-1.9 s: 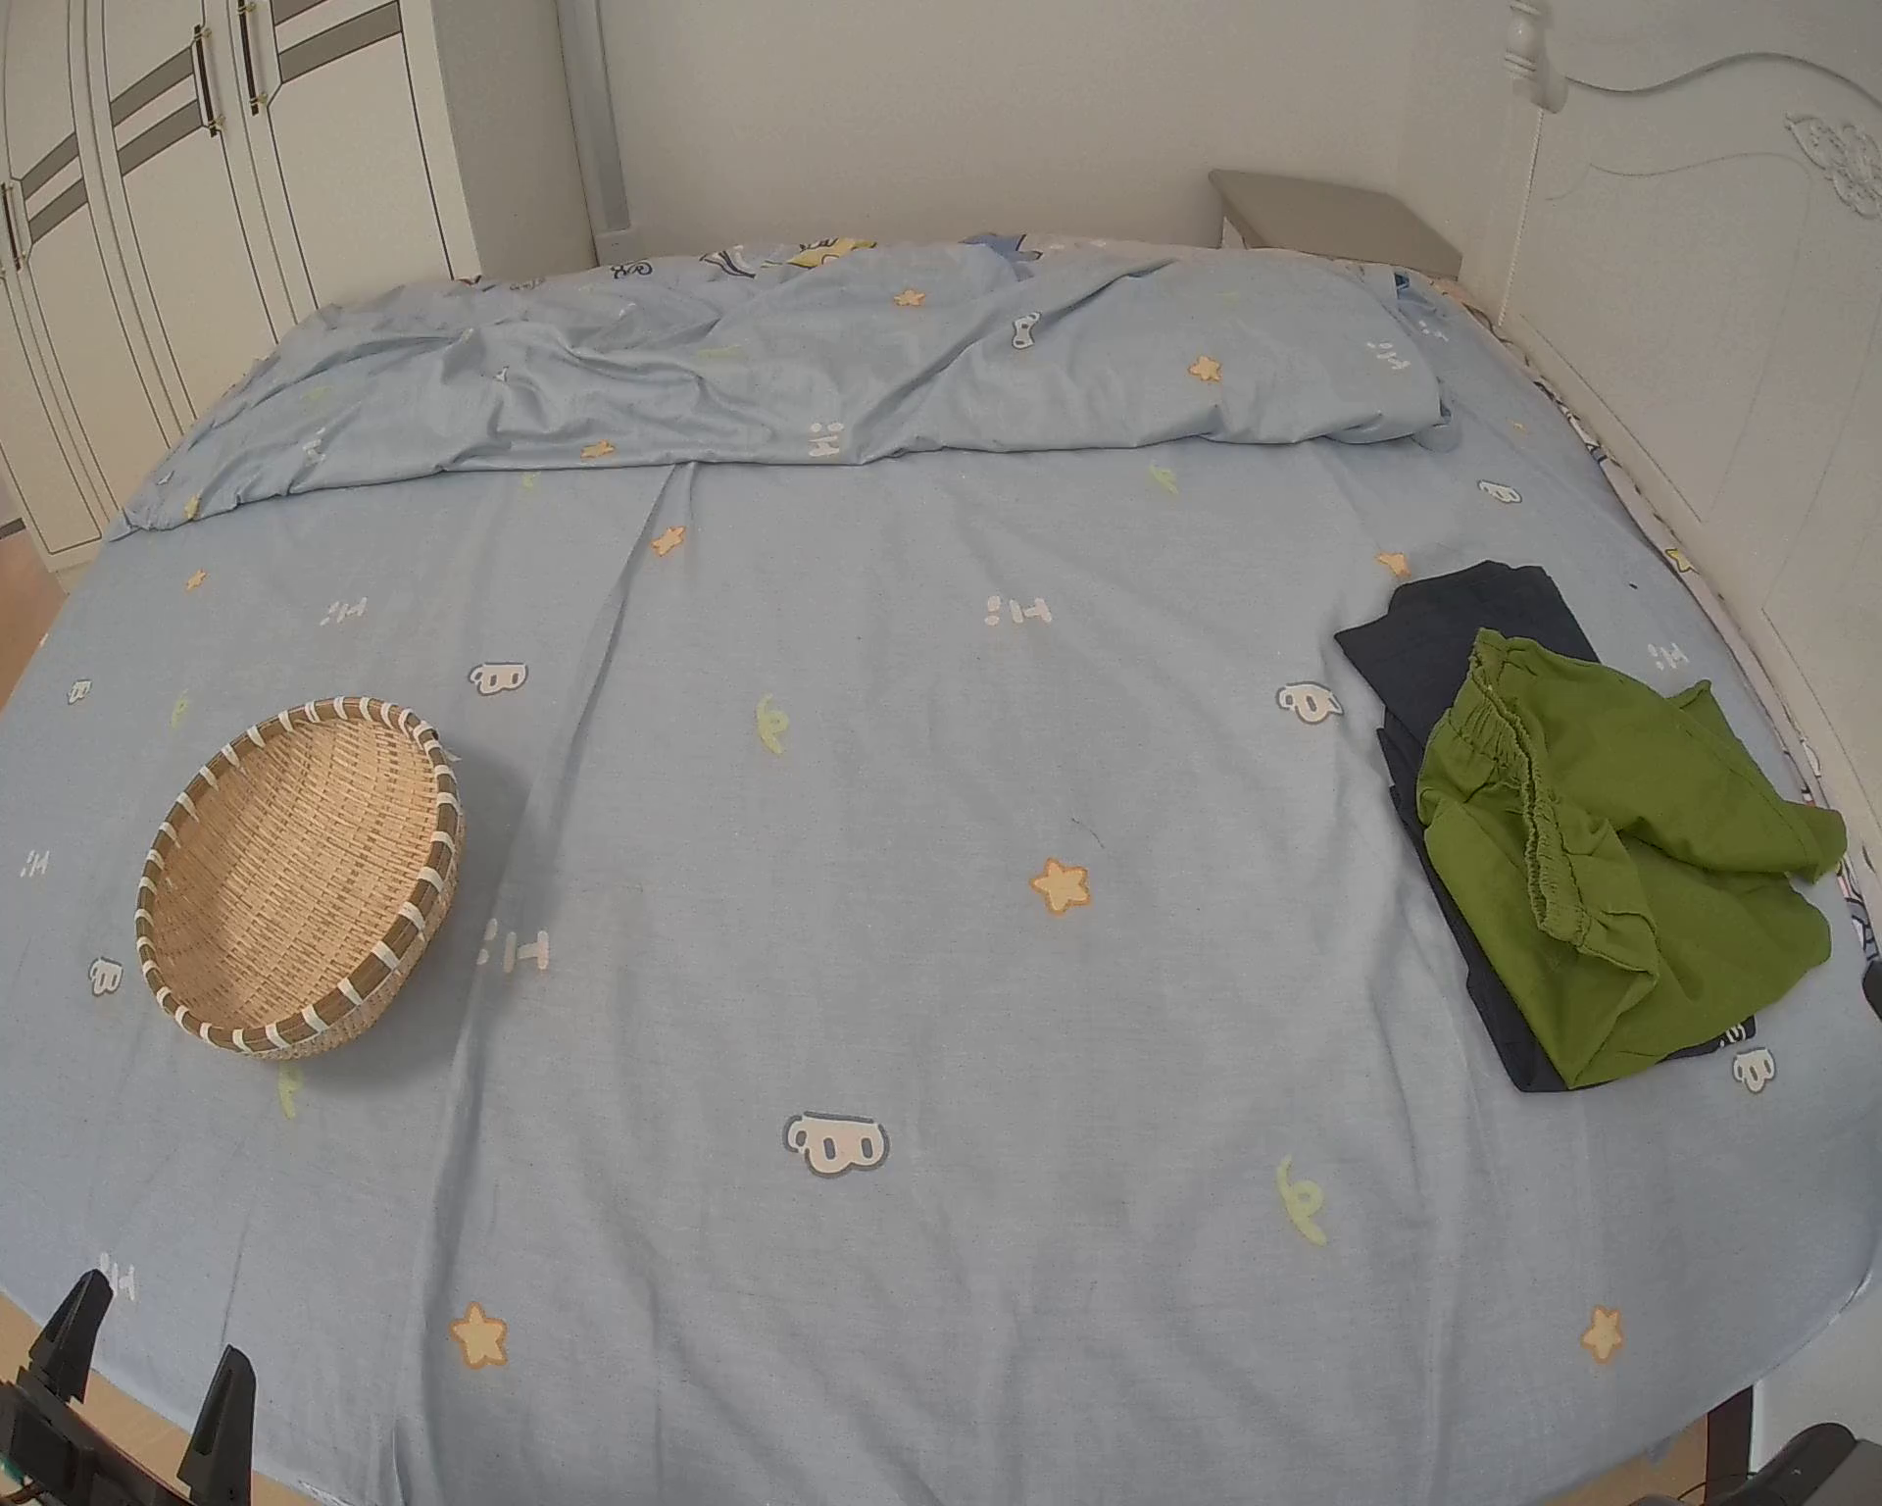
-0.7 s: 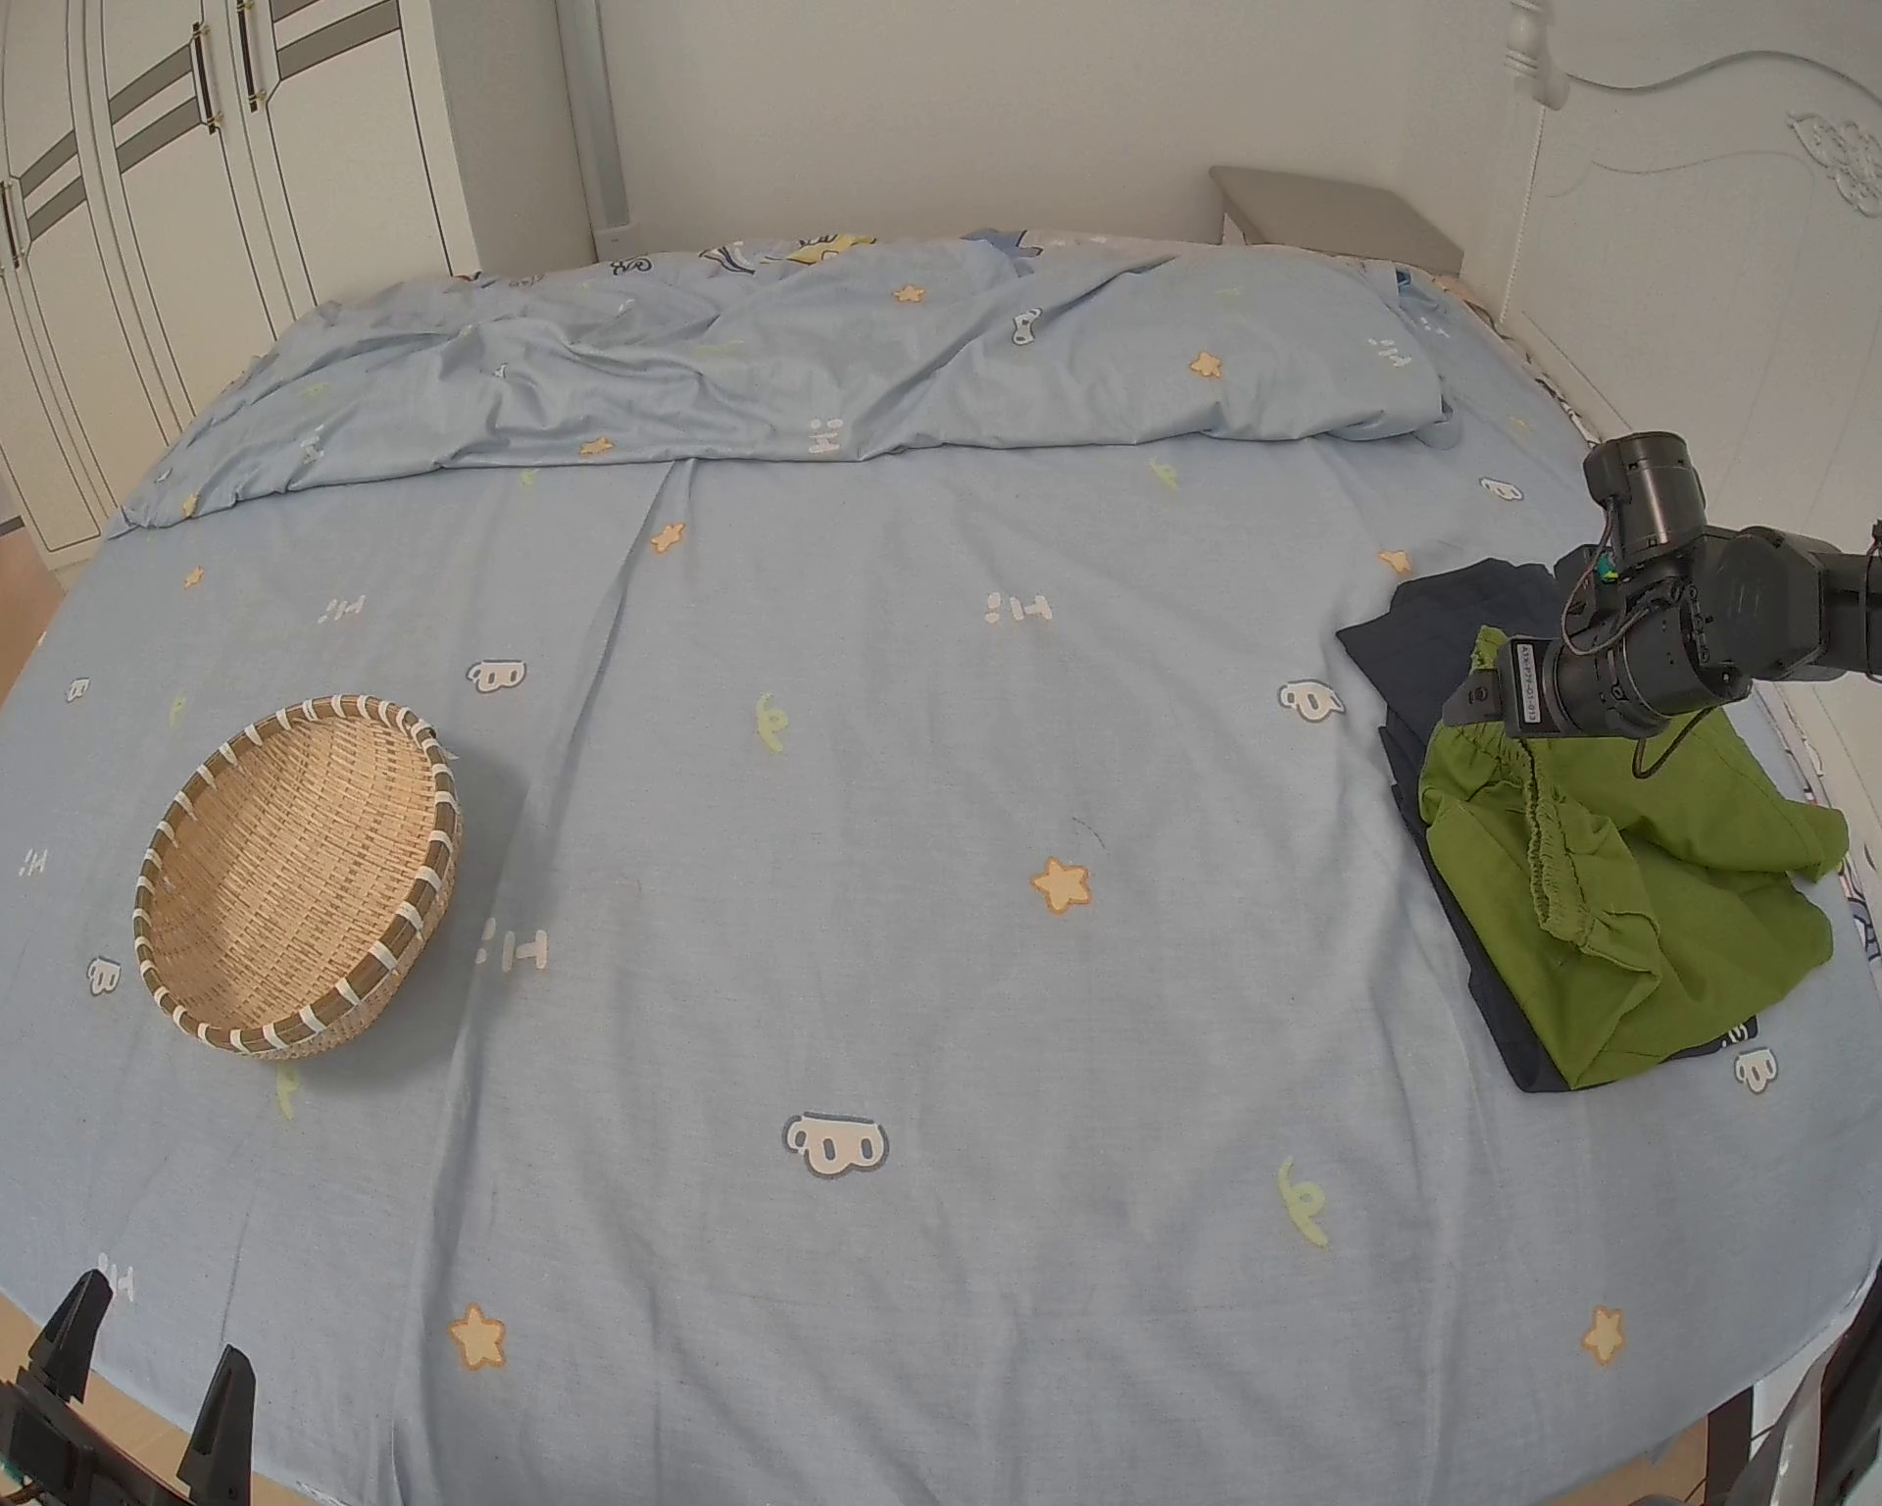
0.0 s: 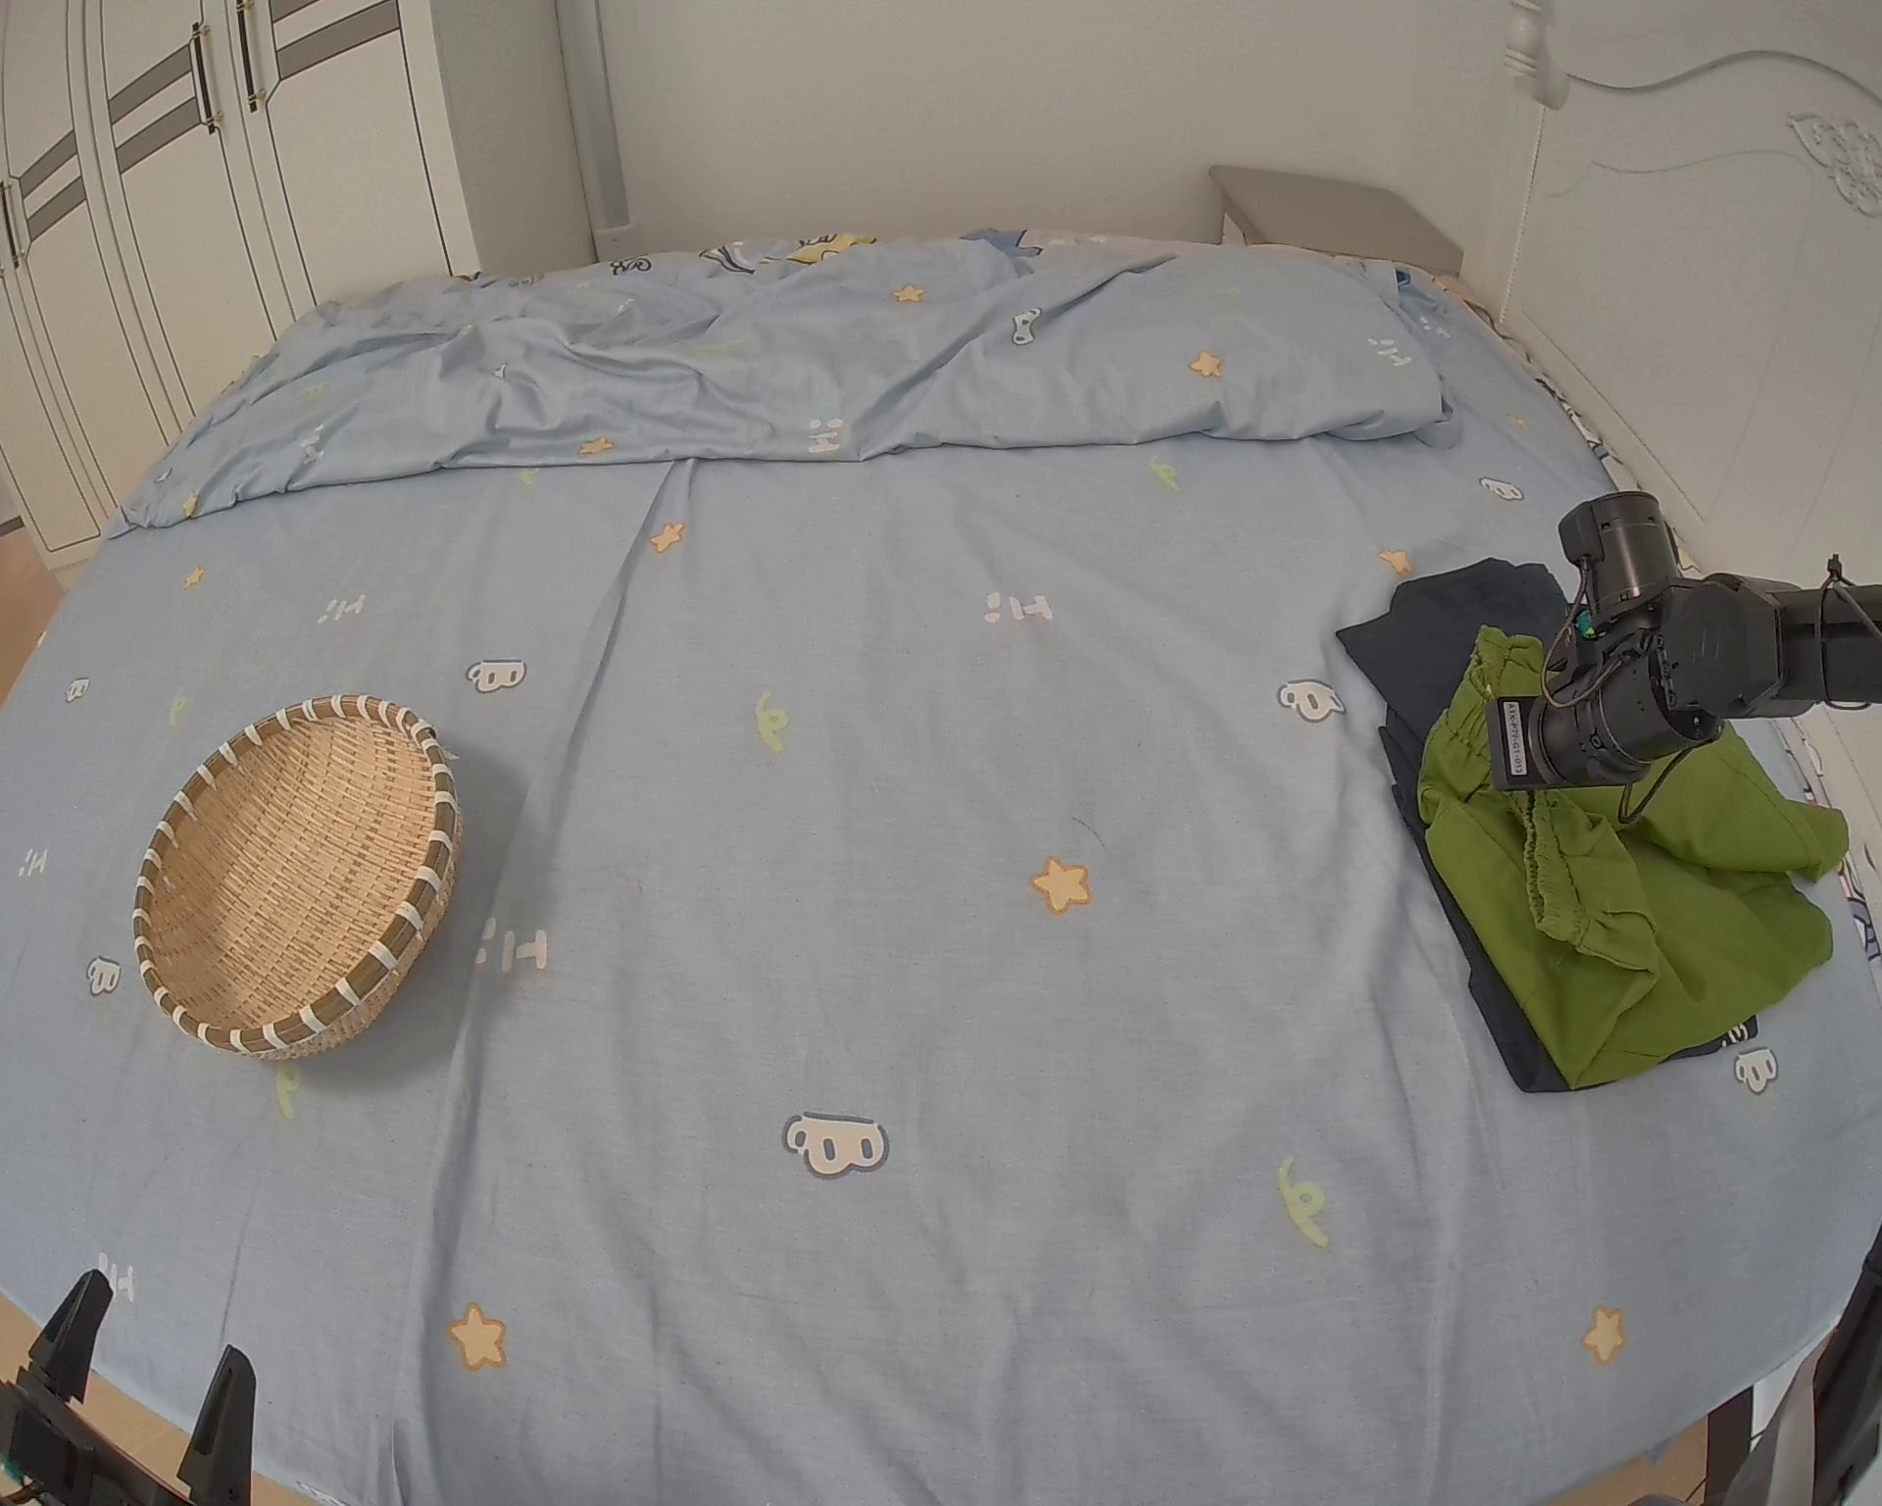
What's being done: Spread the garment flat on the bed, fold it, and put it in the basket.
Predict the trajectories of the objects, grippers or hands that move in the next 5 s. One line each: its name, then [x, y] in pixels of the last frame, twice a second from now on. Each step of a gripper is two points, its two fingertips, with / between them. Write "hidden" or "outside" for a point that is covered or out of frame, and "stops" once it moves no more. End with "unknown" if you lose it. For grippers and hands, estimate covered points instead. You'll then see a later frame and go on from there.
green shorts: [1611, 859] [1609, 856] [1520, 874] [1235, 1041] [1184, 1085] [1153, 1112] stops
robot's left gripper: [95, 1265]/[227, 1344] [95, 1265]/[228, 1345] [95, 1265]/[227, 1345] [95, 1265]/[227, 1345] [95, 1265]/[228, 1345] [34, 1217]/[152, 1310] [243, 1212]/[342, 1330] [565, 1267]/[665, 1350] [714, 1380]/[813, 1436] [750, 1348]/[848, 1388] [802, 1352]/[815, 1354]
robot's right gripper: [1491, 774]/[1504, 773] [1471, 764]/[1485, 763] [1240, 724]/[1259, 727] [840, 888]/[869, 886] [710, 1061]/[859, 1046] [754, 1023]/[987, 1007] [1026, 745]/[1225, 815] [1289, 812]/[1426, 885] [1406, 831]/[1514, 903] [1424, 822]/[1528, 896] [1422, 827]/[1526, 900]

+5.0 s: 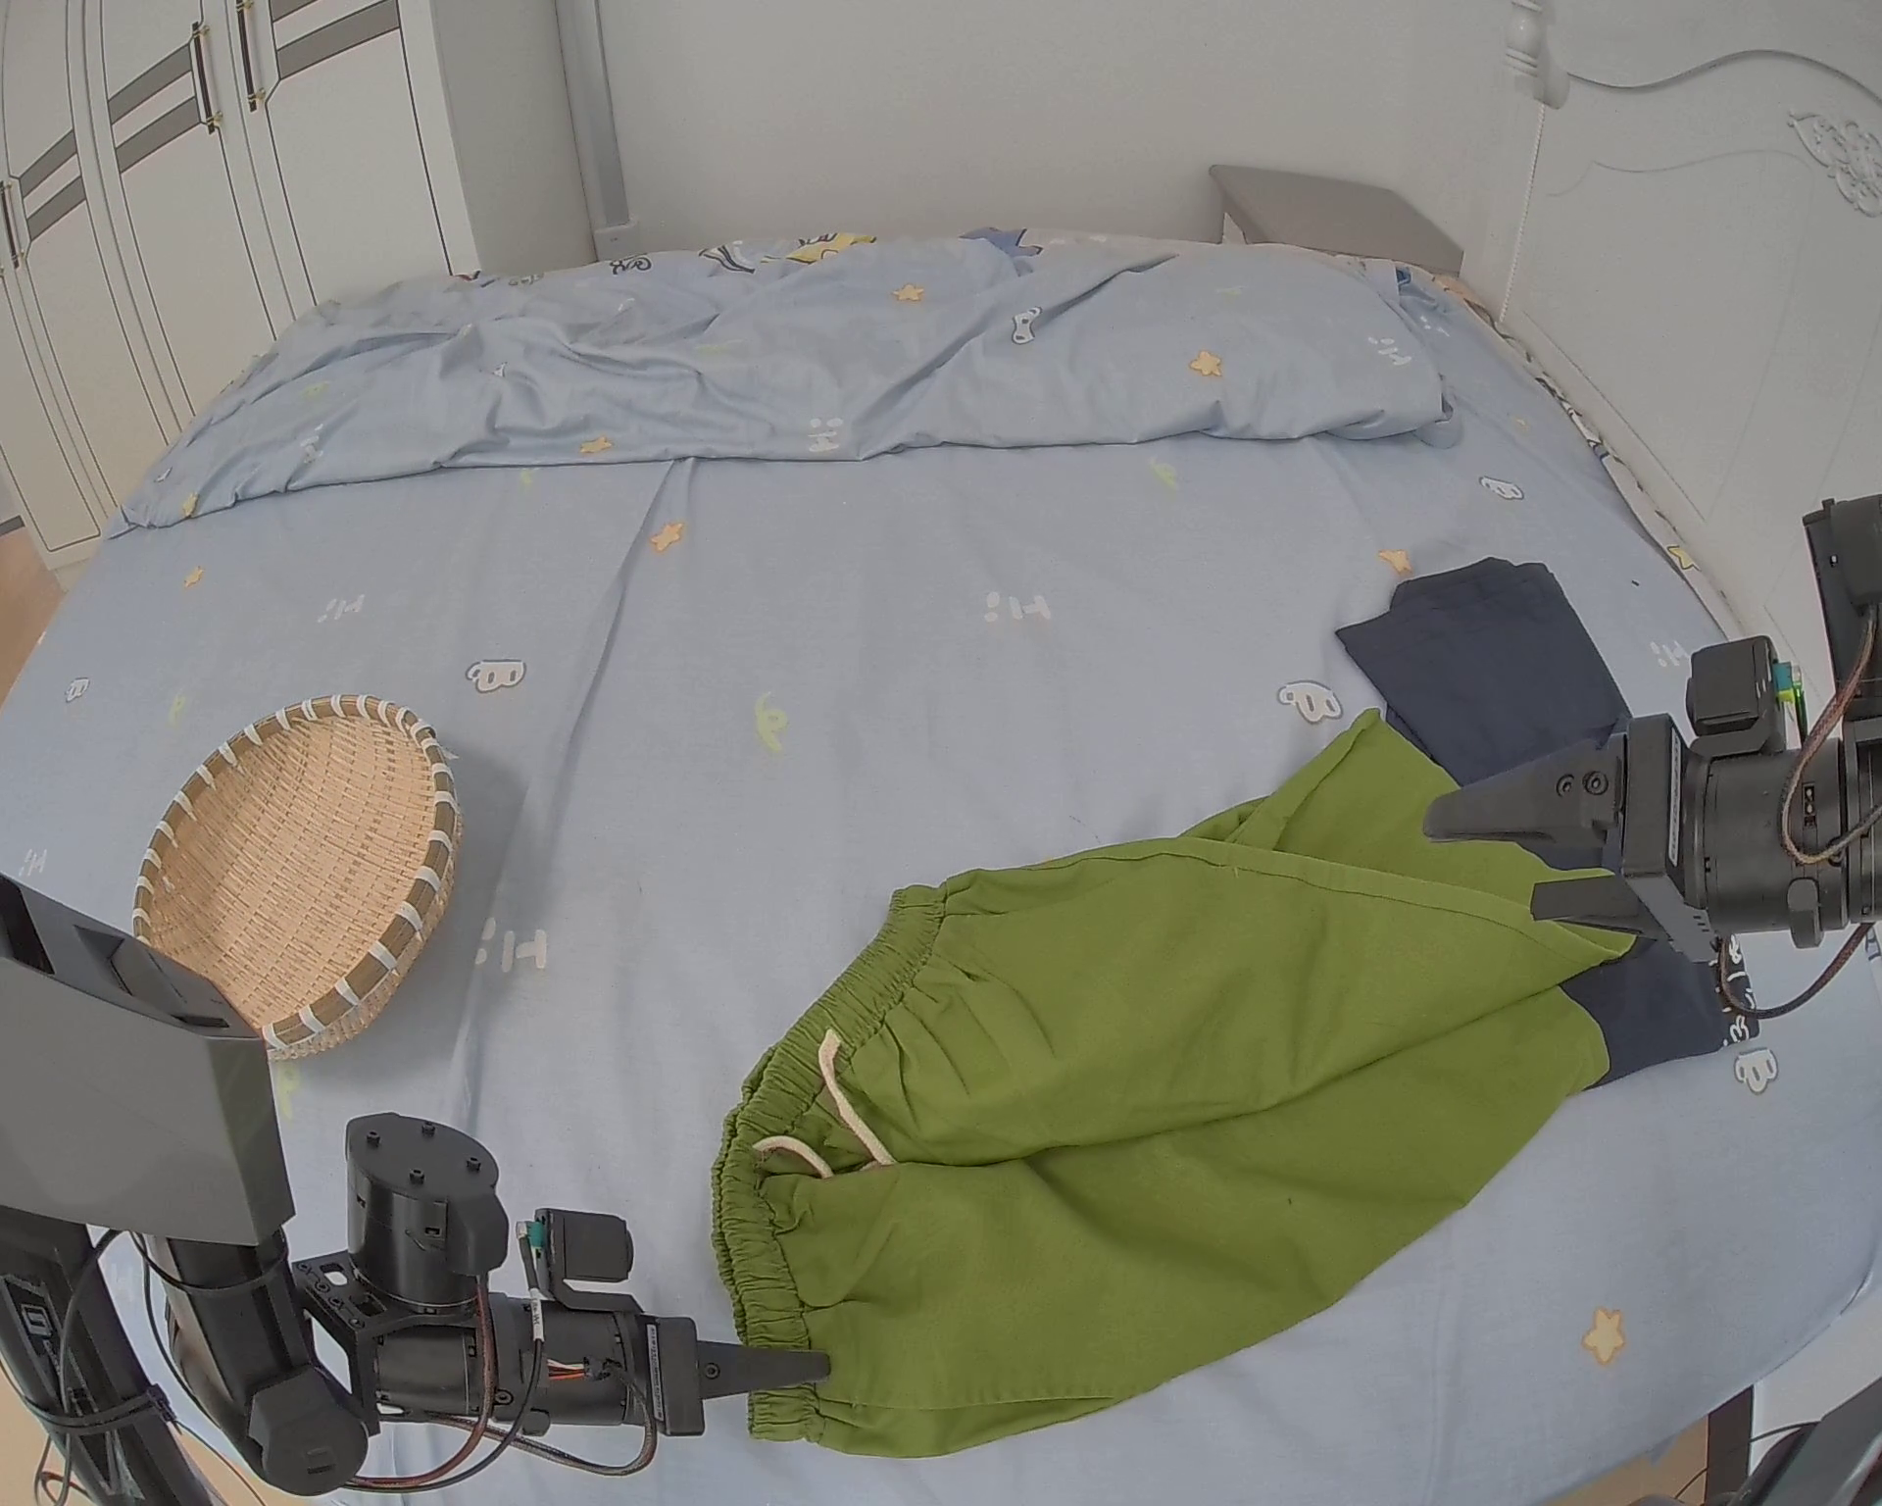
green shorts: [1156, 1115] [1105, 1096] [1064, 1085] [1035, 1080] [1033, 1080] [1032, 1080] [1032, 1080] [1032, 1080] [1032, 1094] [1028, 1149] [1021, 1188]
robot's left gripper: [802, 1352]/[815, 1354] [658, 1287]/[667, 1284] [547, 1231]/[554, 1226] [521, 1209]/[527, 1204] [522, 1206]/[528, 1201] [525, 1207]/[531, 1201] [526, 1210]/[532, 1204] [527, 1209]/[533, 1203] [512, 1204]/[517, 1198] [489, 1302]/[496, 1295] [461, 1307]/[469, 1303]
robot's right gripper: [1422, 827]/[1526, 900] [1409, 872]/[1515, 936] [1462, 1059]/[1560, 1092] [1478, 1175]/[1553, 1177] [1449, 1206]/[1502, 1216] [1426, 1201]/[1471, 1214] [1405, 1207]/[1447, 1224] [1413, 1211]/[1430, 1221] [1426, 1236]/[1429, 1238] [1454, 1311]/[1458, 1311] [1455, 1363]/[1461, 1361]

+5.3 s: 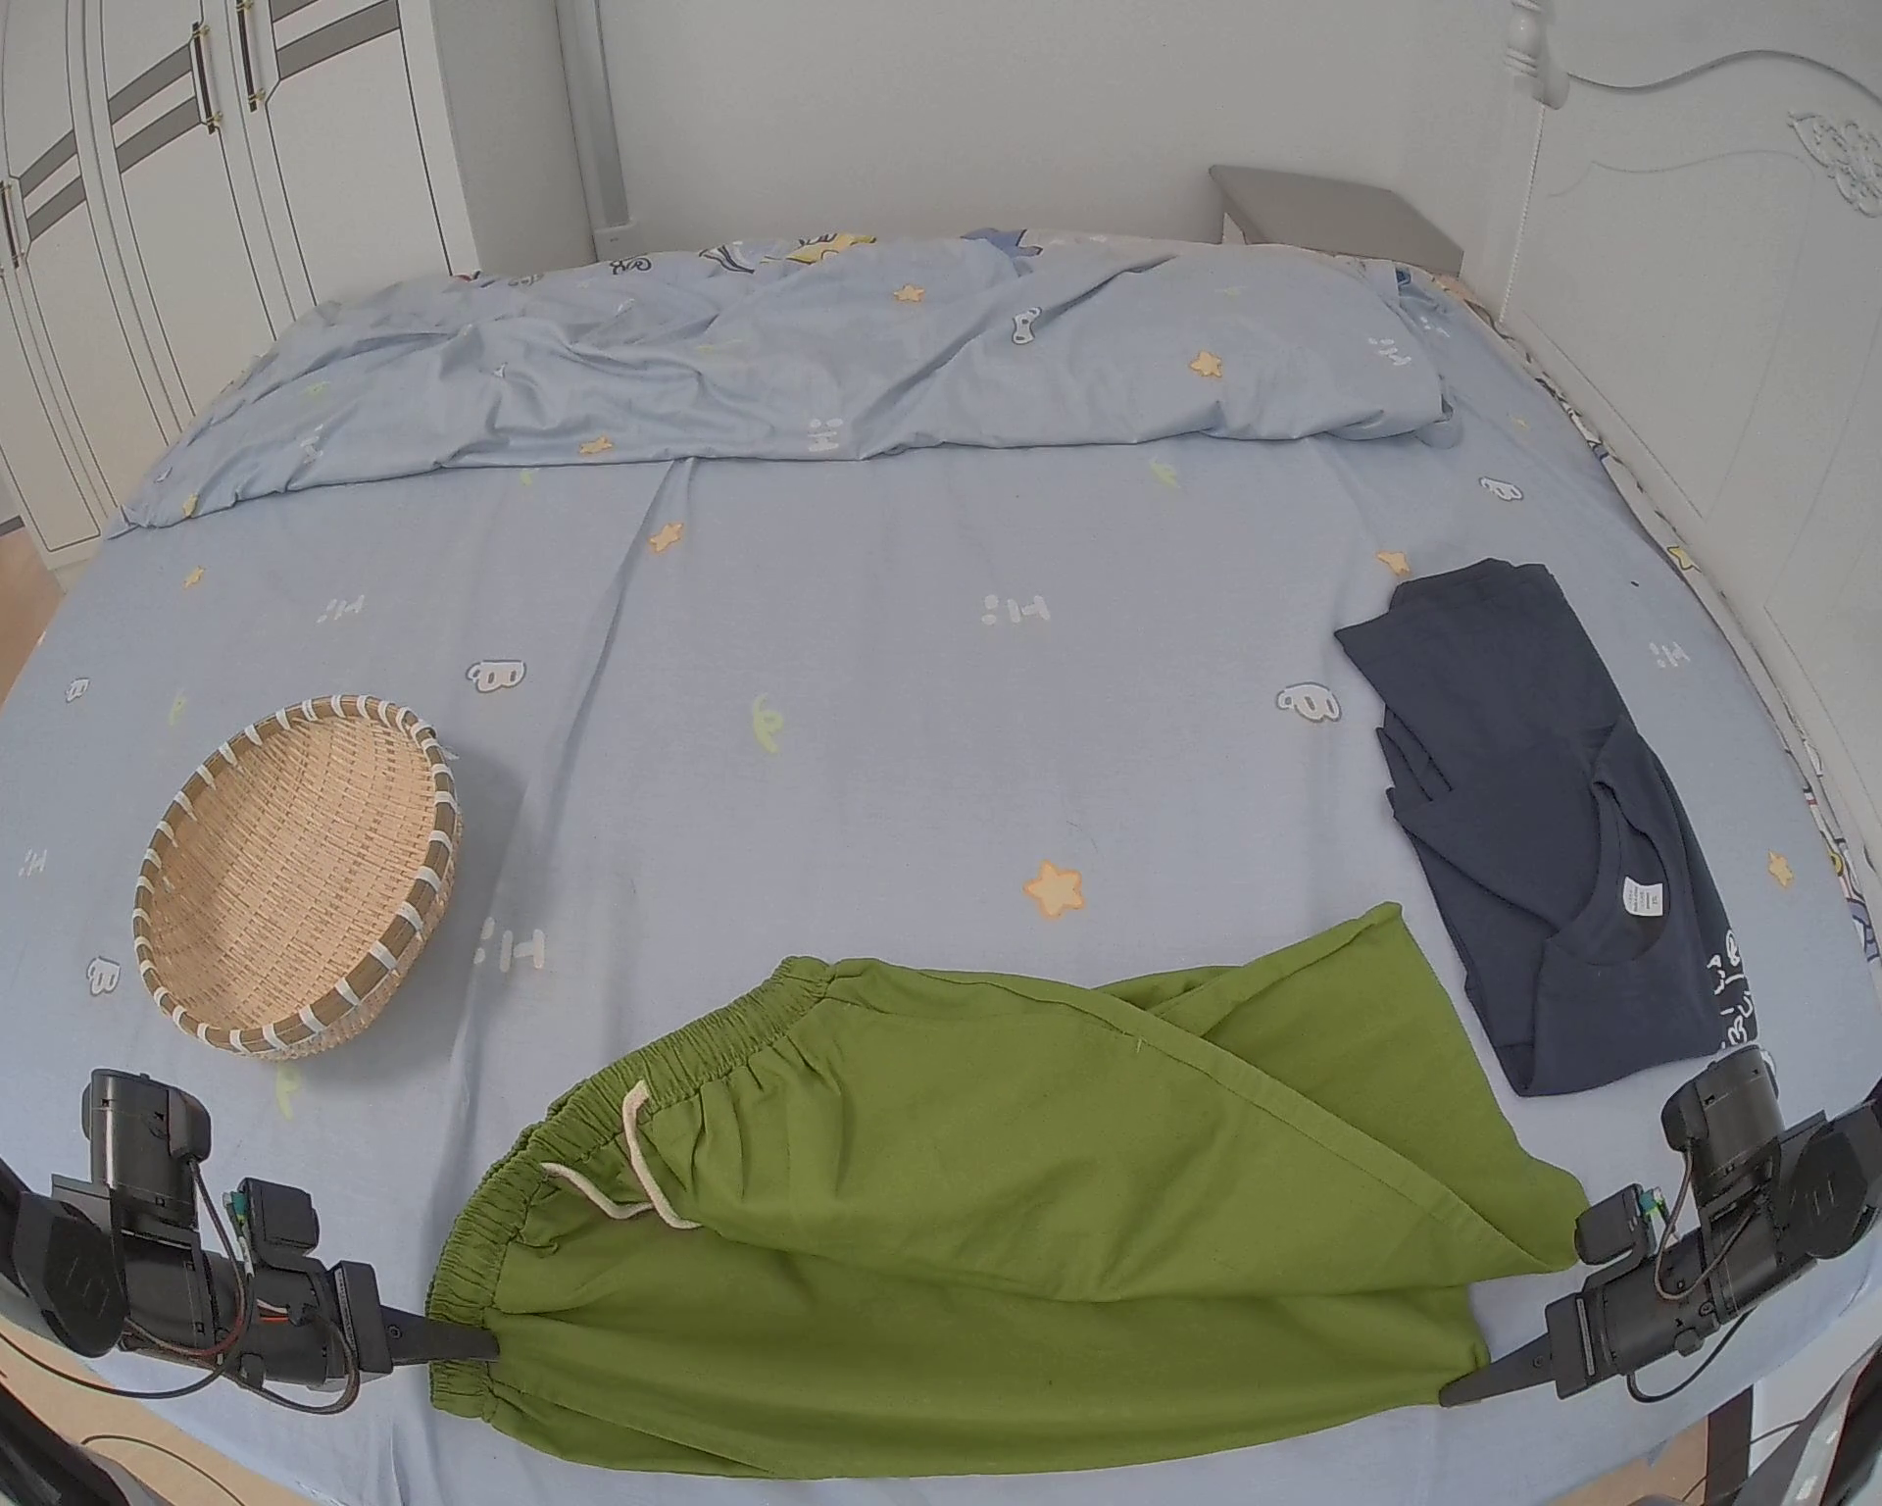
green shorts: [1017, 1212] [1017, 1216] [1017, 1218] [1017, 1218] [1017, 1218] [1017, 1218] [1017, 1218] [1009, 1209] [973, 1185] stops
robot's left gripper: [470, 1334]/[479, 1331] [461, 1357]/[509, 1340] [406, 1295]/[474, 1253] [372, 965]/[445, 903] [579, 905]/[683, 844] [685, 987]/[799, 942] [764, 1010]/[780, 1005] [750, 979]/[759, 975] [605, 870]/[614, 865] stops
robot's right gripper: [1442, 1398]/[1448, 1396] [1410, 1420]/[1471, 1401] [1443, 1378]/[1508, 1346] [1522, 1211]/[1578, 1164] [1552, 1161]/[1602, 1098] [1538, 1188]/[1589, 1115] [1531, 1192]/[1584, 1121] [1531, 1190]/[1583, 1120] [1528, 1182]/[1582, 1120] [1531, 1138]/[1595, 1120] [1468, 1128]/[1535, 1124]

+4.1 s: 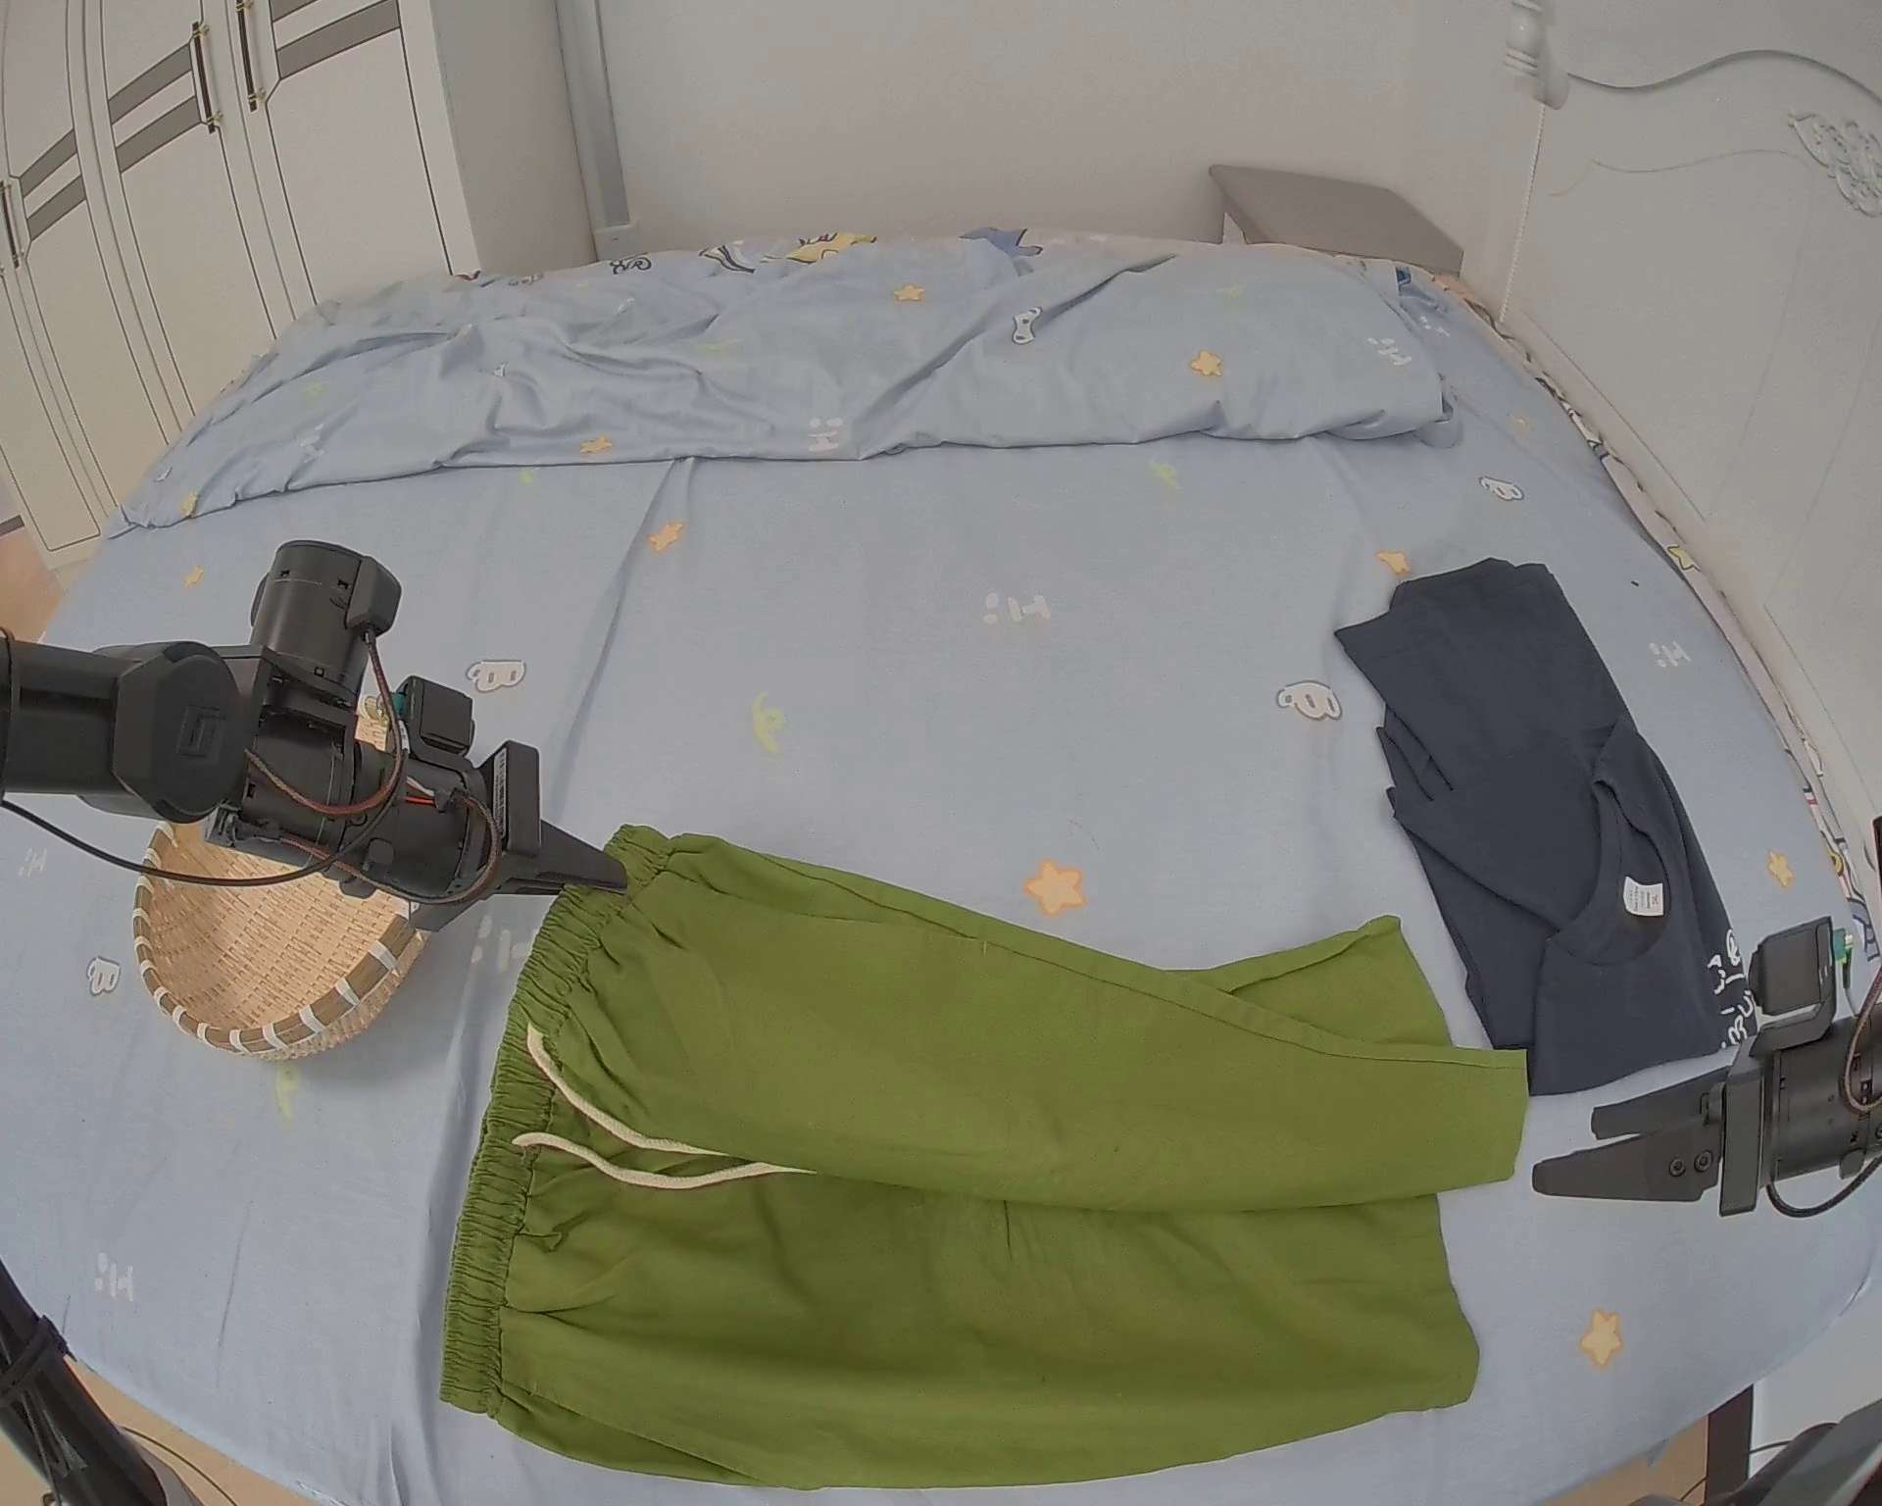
green shorts: [965, 1179] [965, 1179] [965, 1179] [965, 1179] [963, 1178] [962, 1176] [976, 1115] [970, 1043] [960, 1000] [949, 1004] [944, 1034]
robot's left gripper: [603, 870]/[611, 865] [604, 873]/[612, 869] [603, 871]/[611, 866] [605, 870]/[613, 866] [602, 867]/[611, 862] [594, 861]/[602, 856] [549, 819]/[557, 813] [488, 749]/[495, 744] [483, 738]/[490, 733] stops
robot's right gripper: [1532, 1177]/[1588, 1122] [1514, 1122]/[1580, 1108] [1464, 1128]/[1531, 1125] [1449, 1096]/[1512, 1099] [1464, 1089]/[1472, 1090] [1479, 1056]/[1483, 1057] [1479, 797]/[1484, 799] [1411, 600]/[1416, 602] [1329, 537]/[1334, 539] [1292, 567]/[1298, 569] [1270, 692]/[1277, 693]

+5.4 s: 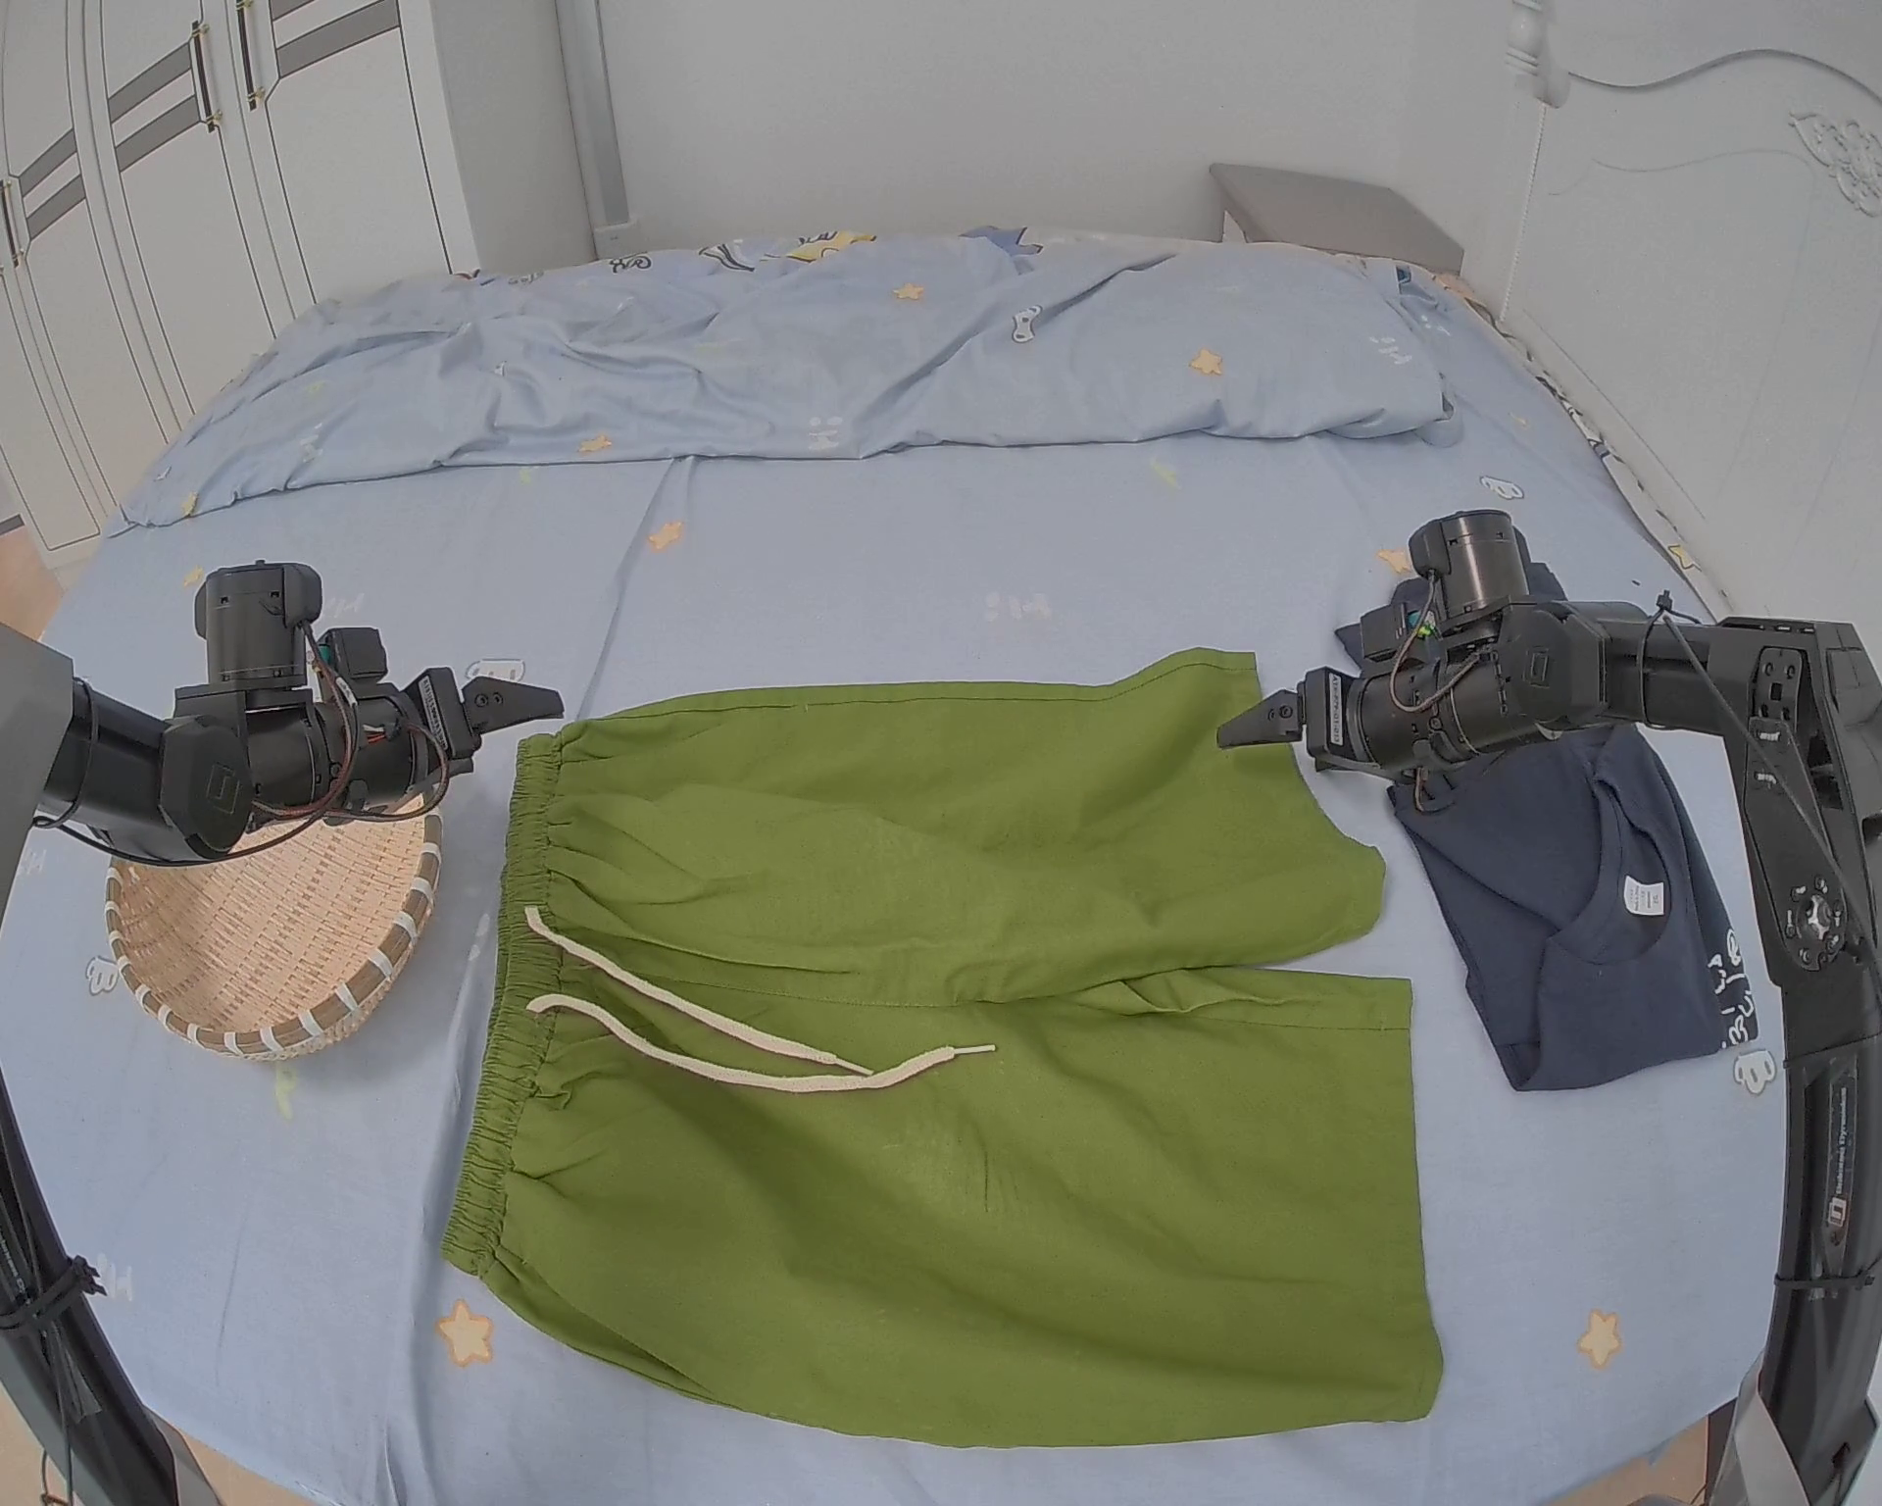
robot's left gripper: [463, 755]/[547, 700] [458, 736]/[544, 674] [442, 839]/[521, 769] [424, 1083]/[492, 1028] [441, 1319]/[508, 1308] [456, 1279]/[521, 1259] [478, 1218]/[529, 1189] [481, 1237]/[487, 1233] [451, 1288]/[457, 1286] stops
robot's right gripper: [1218, 743]/[1312, 765] [1284, 567]/[1377, 606] [1349, 551]/[1437, 600] [1361, 969]/[1443, 992] [1364, 1301]/[1437, 1280] [1368, 1303]/[1439, 1279] [1370, 1299]/[1440, 1275] [1373, 1328]/[1446, 1302] [1382, 1415]/[1459, 1384] [1337, 1394]/[1417, 1364] [1313, 1418]/[1382, 1392]

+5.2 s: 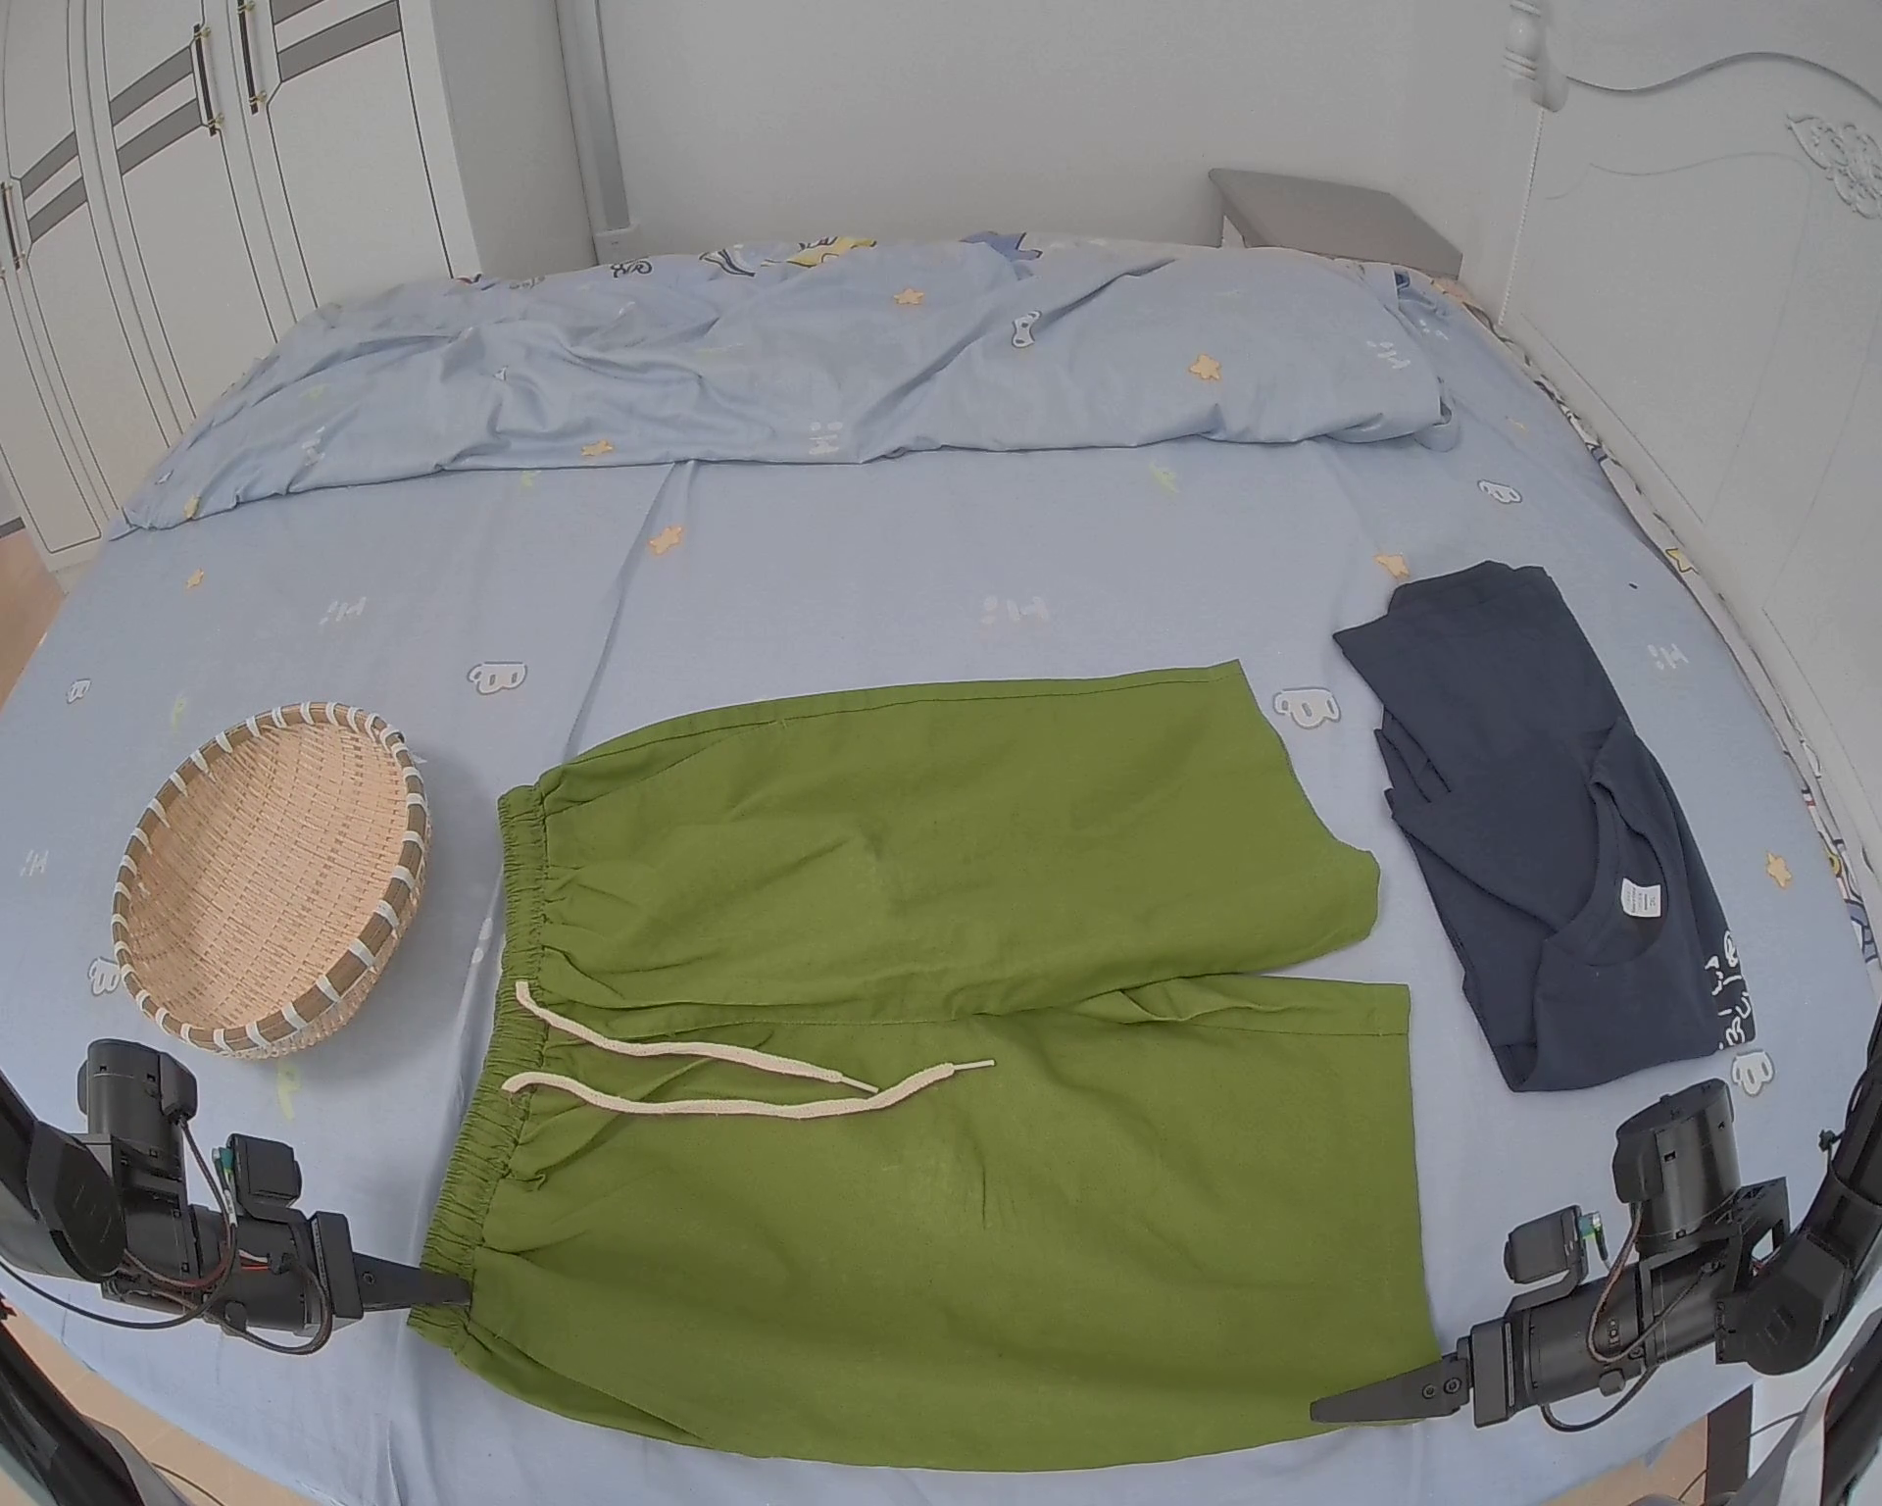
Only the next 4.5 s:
green shorts: [941, 1068] [941, 1071] [951, 1105] [943, 1100] [950, 977] [945, 911] [935, 865] [932, 865] [938, 871] [935, 894]
robot's left gripper: [450, 1281]/[456, 1279] [447, 1281]/[453, 1279] [437, 1343]/[443, 1341] [394, 1318]/[400, 1314] [364, 1149]/[369, 1141] [375, 870]/[381, 856] [382, 857]/[387, 843] [393, 847]/[398, 834] [398, 851]/[412, 818] [400, 892]/[456, 764]
robot's right gripper: [1304, 1415]/[1369, 1389] [1341, 1425]/[1348, 1423] [1387, 1479]/[1394, 1476] [1397, 1392]/[1404, 1390] [1432, 986]/[1438, 989] [1389, 670]/[1396, 677] [1328, 598]/[1336, 605] [1297, 609]/[1305, 615] [1274, 605]/[1282, 611] [1193, 600]/[1276, 658]

